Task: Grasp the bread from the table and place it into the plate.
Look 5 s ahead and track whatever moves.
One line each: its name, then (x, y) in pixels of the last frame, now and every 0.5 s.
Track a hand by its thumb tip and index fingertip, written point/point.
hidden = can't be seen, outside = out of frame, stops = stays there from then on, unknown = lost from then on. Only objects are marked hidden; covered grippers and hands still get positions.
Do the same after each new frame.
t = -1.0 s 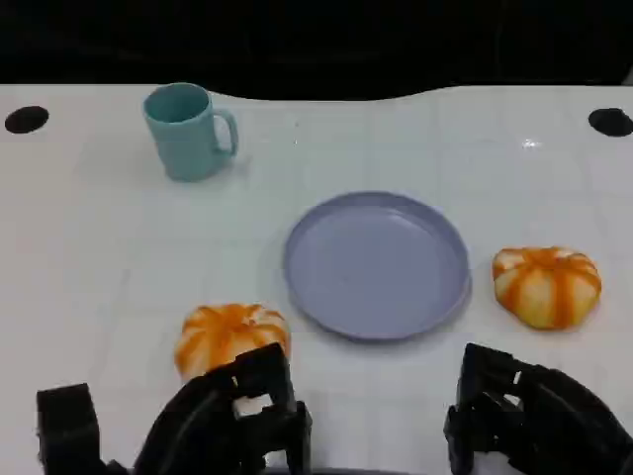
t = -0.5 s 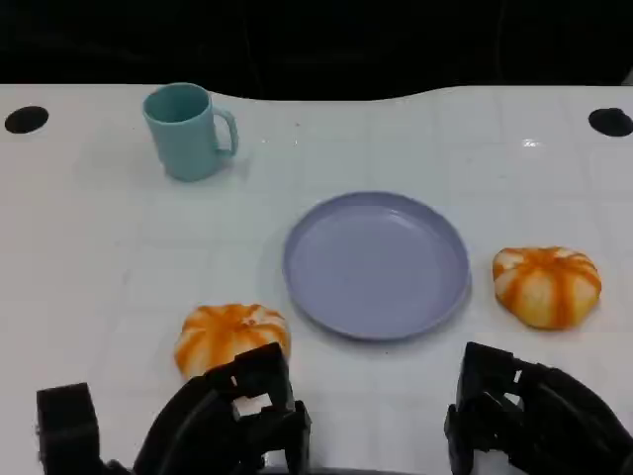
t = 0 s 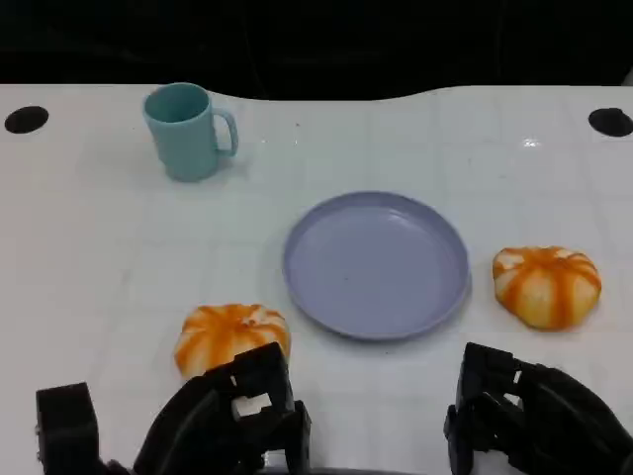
orange-striped bread bun: (232, 350) (232, 350) (232, 350) (232, 350) (232, 350) (232, 350) (232, 349) (227, 339) (214, 313) (234, 260) (296, 196)
left robot hand: (300, 473)/(306, 419) (299, 470)/(304, 414) (302, 427)/(307, 374) (266, 420)/(286, 323) (238, 413)/(270, 284) (238, 408)/(269, 294) (240, 397)/(270, 310) (245, 379)/(258, 312) (244, 346)/(240, 286) (266, 290)/(260, 230) (321, 228)/(325, 163)

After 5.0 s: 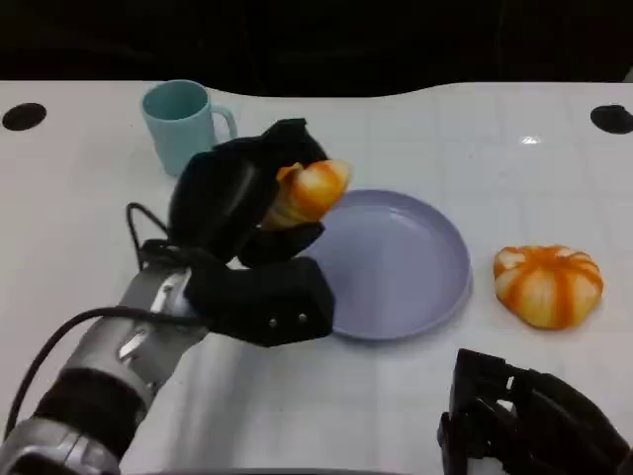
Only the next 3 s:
orange-striped bread bun: (296, 196) (346, 211) (341, 260) (350, 272) (354, 277) stops
left robot hand: (321, 228)/(325, 163) (362, 244)/(378, 184) (346, 271)/(376, 209) (349, 276)/(378, 195) (338, 314)/(357, 234) (316, 374)/(321, 308) (300, 422)/(293, 368)

